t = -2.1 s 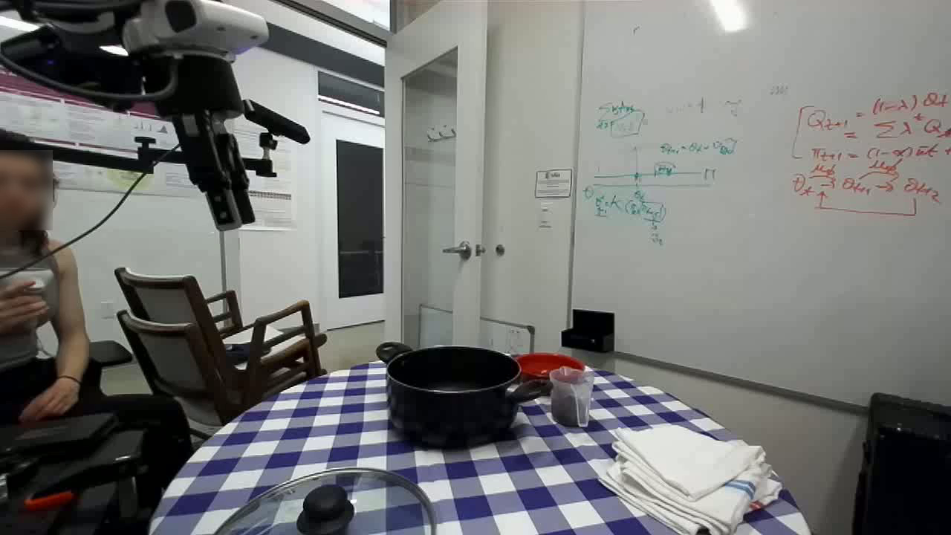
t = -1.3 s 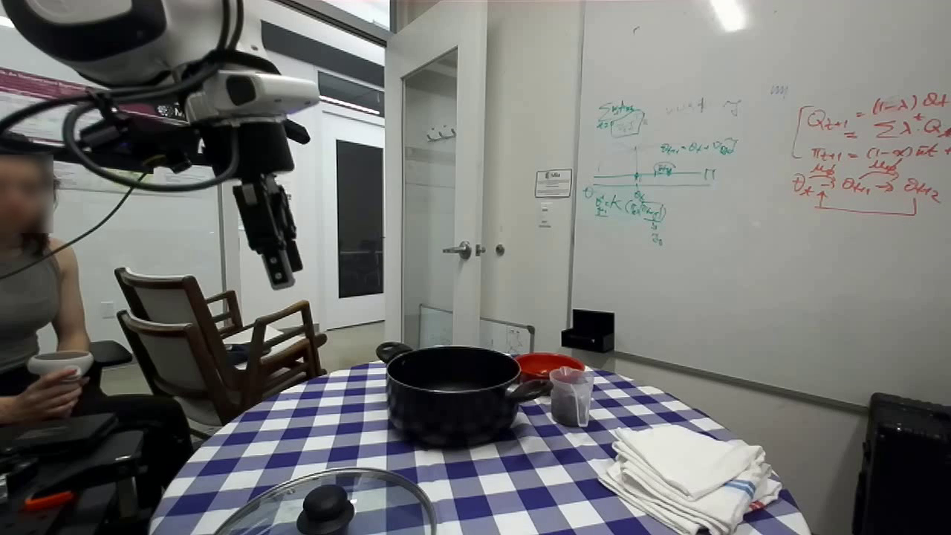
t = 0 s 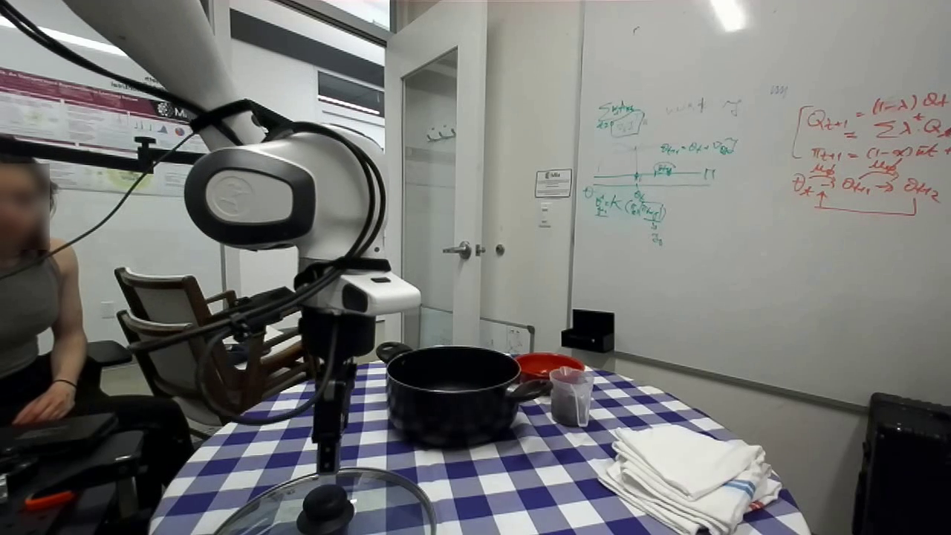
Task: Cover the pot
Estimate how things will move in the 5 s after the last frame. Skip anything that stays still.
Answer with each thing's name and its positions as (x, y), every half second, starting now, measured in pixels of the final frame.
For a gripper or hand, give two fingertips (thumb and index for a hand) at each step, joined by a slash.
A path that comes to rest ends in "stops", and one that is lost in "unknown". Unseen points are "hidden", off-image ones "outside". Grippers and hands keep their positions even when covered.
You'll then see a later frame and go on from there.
glass lid with black knob: (322, 522) (322, 522) (322, 522) (325, 522) (328, 523) (343, 490) (373, 379) (378, 267) (401, 280) (425, 295) (450, 316)
hand on the right: outside outside outside outside outside (55, 322)/(73, 325) (152, 289)/(168, 285) (202, 304)/(216, 304) (222, 330)/(236, 329) (236, 353)/(251, 352) (242, 371)/(257, 369)
hand on the left: (24, 412)/(15, 424) (24, 412)/(13, 424) (24, 412)/(13, 424) (24, 412)/(13, 424) (24, 412)/(13, 424) (24, 411)/(14, 423) (28, 408)/(19, 421) (35, 403)/(28, 416) (40, 402)/(34, 415) stops
gripper: (329, 473)/(338, 433) (315, 520)/(329, 471) (308, 532)/(327, 480) (315, 519)/(329, 479) (318, 517)/(328, 489) (329, 509)/(340, 480) (373, 343)/(370, 332) (374, 231)/(358, 233) (397, 245)/(377, 246) (438, 277)/(416, 279) (460, 294)/(439, 296)

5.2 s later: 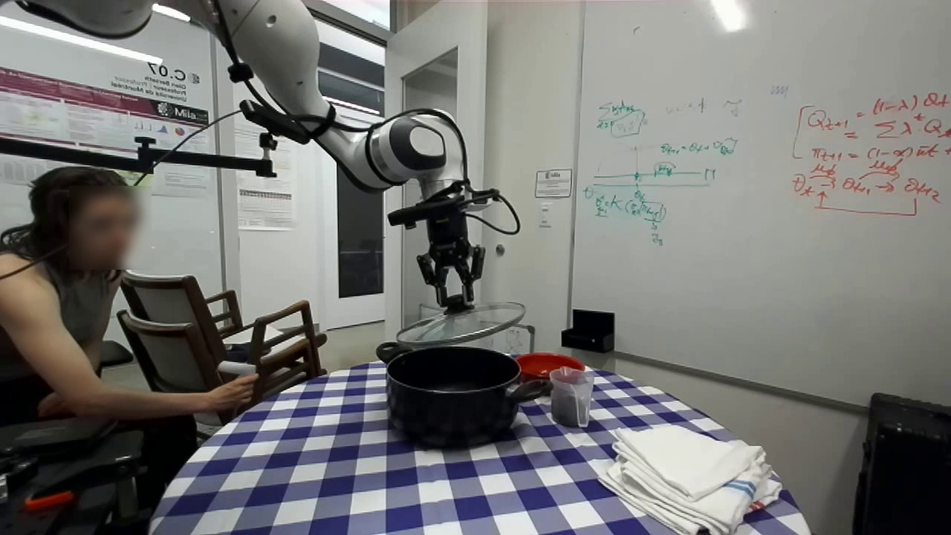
glass lid with black knob: (461, 324) (473, 344) (473, 348) (467, 355) (462, 358) (457, 356) (452, 355) (452, 356) (452, 357) (456, 360) (457, 362)
hand on the right: (244, 377)/(259, 376) (230, 382)/(245, 380) (221, 382)/(238, 380) (214, 379)/(230, 378) (208, 376)/(225, 375) (209, 379)/(227, 377) (210, 384)/(228, 382) stops
gripper: (468, 305)/(446, 307) (480, 326)/(459, 327) (481, 331)/(459, 332) (476, 336)/(455, 336) (469, 339)/(448, 339) (463, 334)/(443, 333) (460, 338)/(440, 336) (459, 338)/(439, 337) stops

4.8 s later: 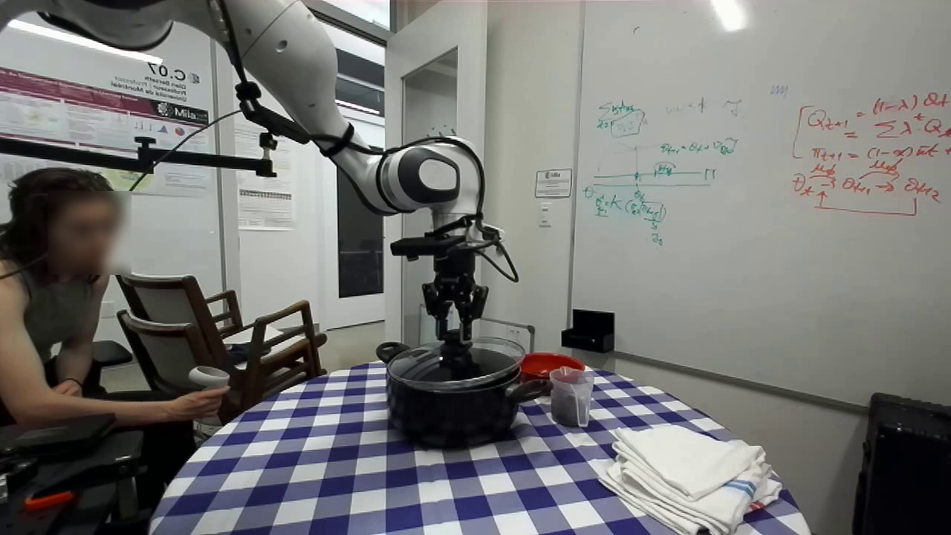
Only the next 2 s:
hand on the right: (211, 391)/(229, 389) (211, 387)/(229, 384) (202, 381)/(223, 378) (192, 376)/(217, 373) (184, 372)/(212, 369)
gripper: (464, 344)/(444, 341) (461, 343)/(442, 340) (459, 343)/(439, 340) (461, 342)/(435, 338) (465, 333)/(428, 326)

